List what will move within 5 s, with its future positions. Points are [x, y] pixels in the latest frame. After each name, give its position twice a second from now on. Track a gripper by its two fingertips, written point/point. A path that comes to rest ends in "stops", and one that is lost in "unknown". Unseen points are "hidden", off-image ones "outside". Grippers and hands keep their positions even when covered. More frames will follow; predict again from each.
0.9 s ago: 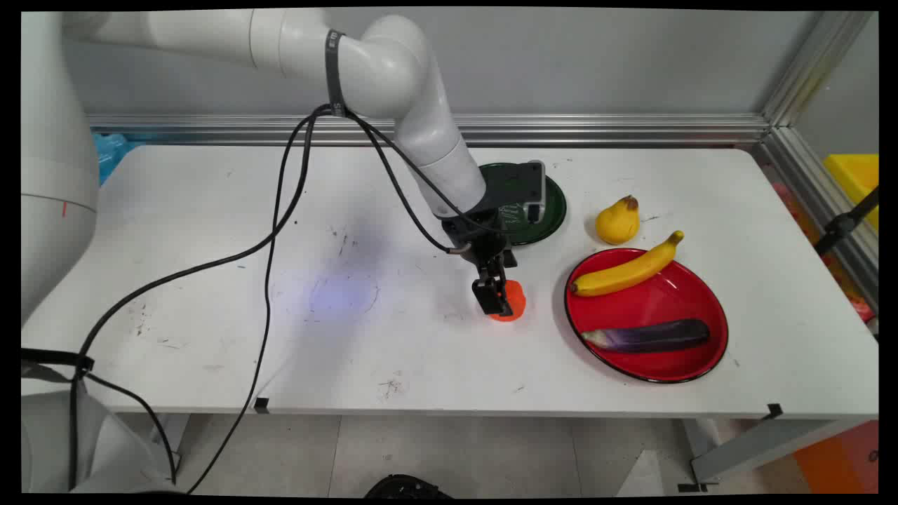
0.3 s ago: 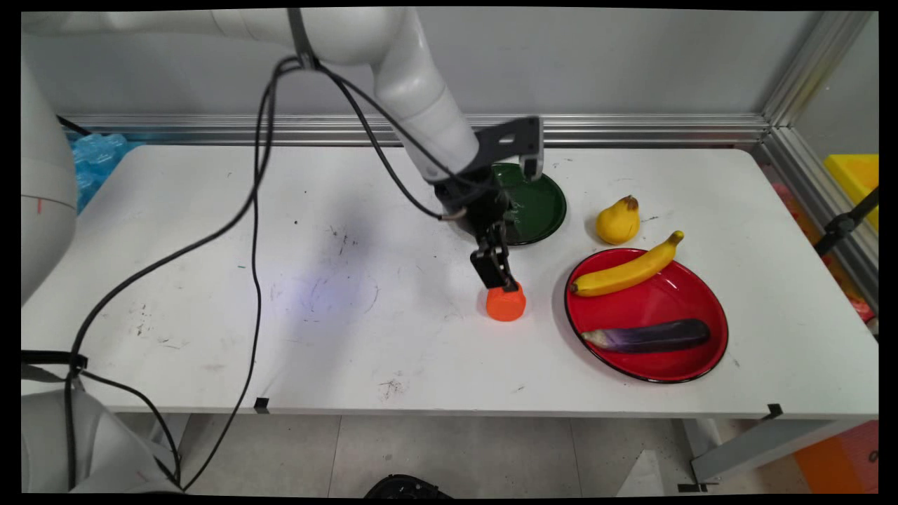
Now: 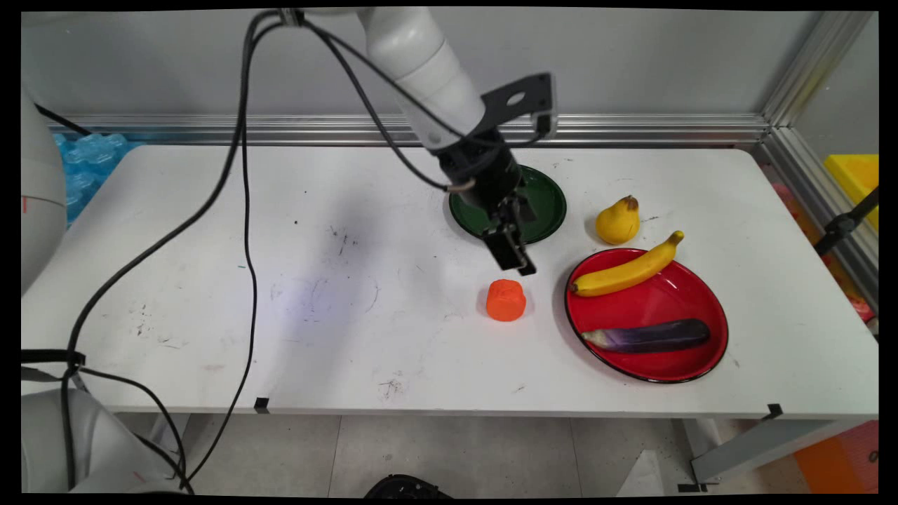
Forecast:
purple eggplant: [650, 335] [650, 335] [650, 335] [650, 335] [650, 335] [650, 335] [651, 332] [656, 308] [624, 280] [572, 272] [521, 292]
black gripper: [525, 274]/[530, 229] [588, 265]/[587, 220] [648, 292]/[641, 245] [662, 327]/[655, 283] [665, 351]/[658, 310] [666, 355]/[659, 318] [668, 347]/[663, 323] [672, 319]/[668, 301] [626, 289]/[624, 270] [568, 280]/[571, 262] [515, 299]/[521, 281]

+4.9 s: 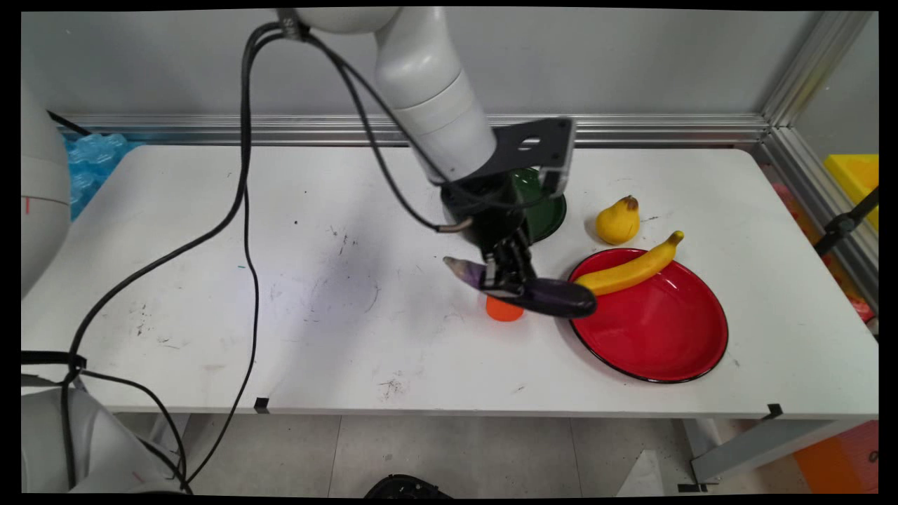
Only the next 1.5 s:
purple eggplant: [522, 289] [516, 312] [509, 335] [505, 351]
black gripper: [516, 296]/[522, 278] [510, 320]/[515, 302] [503, 343]/[508, 326] [498, 359]/[504, 342]

